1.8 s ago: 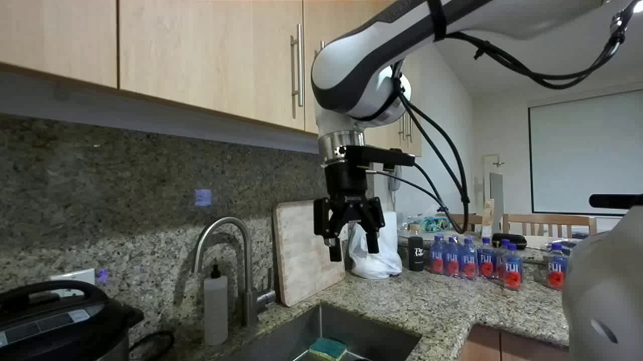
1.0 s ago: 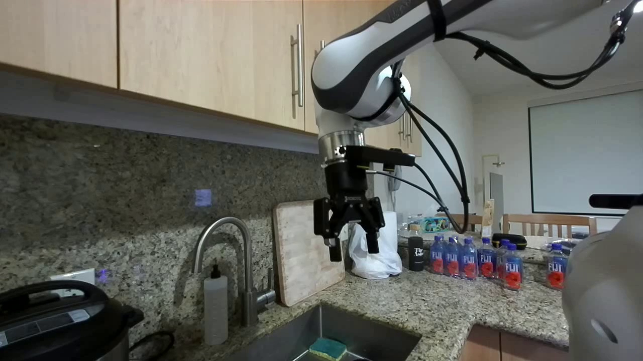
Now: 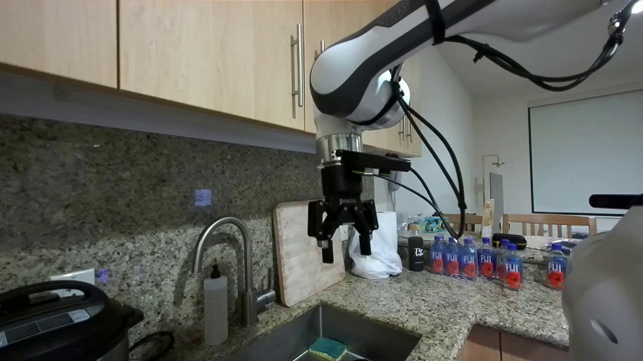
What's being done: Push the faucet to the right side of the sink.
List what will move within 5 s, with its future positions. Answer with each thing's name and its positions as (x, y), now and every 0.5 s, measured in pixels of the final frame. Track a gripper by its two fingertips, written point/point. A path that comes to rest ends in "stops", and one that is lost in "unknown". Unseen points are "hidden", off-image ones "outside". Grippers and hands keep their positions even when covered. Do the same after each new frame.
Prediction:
gripper: (366, 255)/(331, 263) (350, 284)/(312, 292) (307, 300)/(263, 308) (284, 300)/(240, 305) (280, 296)/(237, 303) (258, 278)/(217, 285) (248, 284)/(209, 292) (248, 284)/(210, 292) (240, 265)/(203, 272) (233, 255)/(196, 263) (228, 250)/(191, 258)

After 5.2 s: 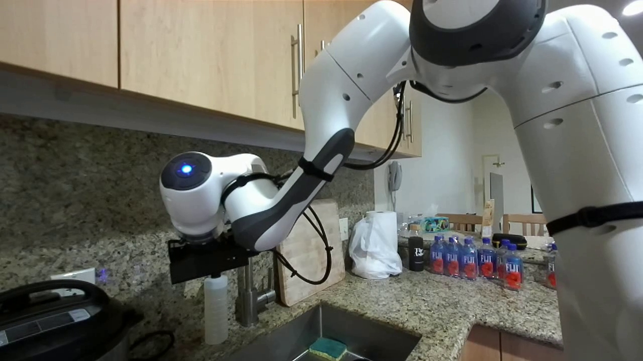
curved metal faucet: (236, 269) (236, 269) (236, 269) (236, 269) (236, 269) (236, 269) (237, 269) (238, 269) (241, 269) (245, 269) (250, 269)
gripper: (228, 251)/(191, 259) (221, 246)/(185, 256) (216, 246)/(182, 256) (220, 249)/(187, 259) (224, 251)/(192, 260) (230, 249)/(197, 258) (235, 248)/(203, 256) (238, 249)/(206, 256) (250, 250)/(218, 257) (268, 248)/(236, 254) (281, 248)/(249, 253)

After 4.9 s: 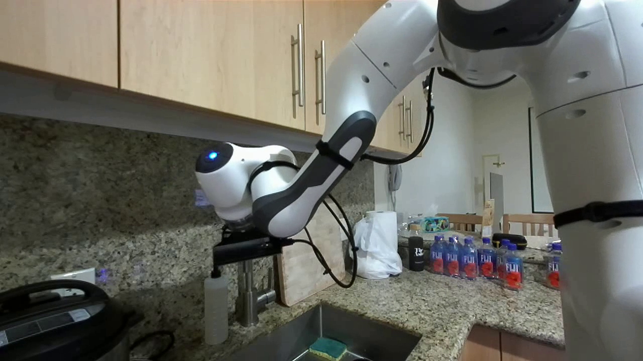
curved metal faucet: (249, 269) (253, 269) (255, 269) (255, 269) (255, 269) (255, 269) (255, 269) (255, 269) (257, 269) (261, 268) (266, 266)
gripper: (278, 247)/(246, 253) (285, 247)/(252, 252) (289, 244)/(256, 250) (294, 249)/(263, 259) (310, 236)/(284, 248) (281, 241)/(255, 253) (275, 217)/(250, 227) (273, 226)/(248, 235) (276, 226)/(251, 234) (288, 225)/(264, 232) (304, 226)/(281, 233)

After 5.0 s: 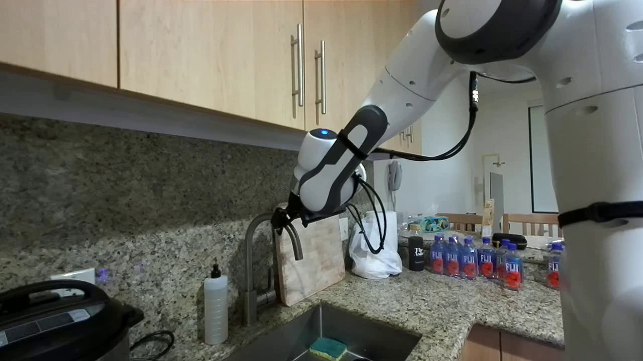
gripper: (304, 226)/(281, 233) (316, 225)/(293, 232) (323, 225)/(299, 230) (335, 219)/(311, 222) (338, 218)/(314, 220) (339, 226)/(315, 227) (348, 234)/(323, 236) (336, 234)/(311, 238) (325, 232)/(303, 237) (315, 235)/(303, 237) (307, 238)/(306, 238)

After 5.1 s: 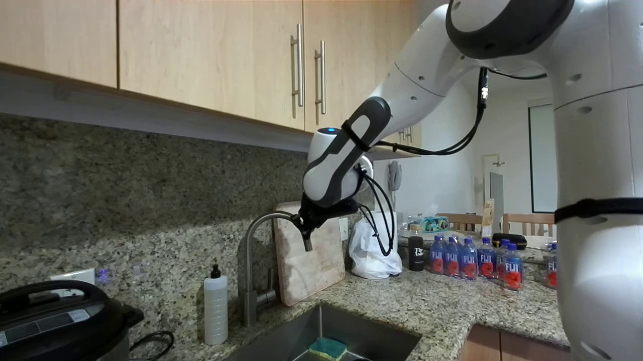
gripper: (307, 238)/(306, 238) (307, 236)/(306, 236) (312, 233)/(312, 233) (312, 235)/(311, 235) (315, 205)/(314, 205) (307, 229)/(307, 229) (311, 243)/(311, 243) (319, 236)/(319, 236) (326, 228)/(326, 228) (328, 224)/(328, 224) (325, 223)/(325, 223)

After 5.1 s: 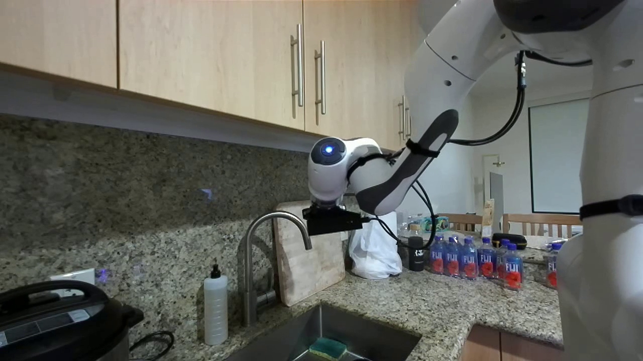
gripper: (324, 223)/(324, 223) (319, 226)/(319, 226) (314, 226)/(314, 226) (308, 225)/(308, 225) (306, 224)/(306, 224) (306, 223)/(306, 223) (304, 222)/(304, 222) (303, 222)/(302, 222) (302, 222)/(302, 222) (302, 221)/(302, 221) (303, 226)/(302, 226)

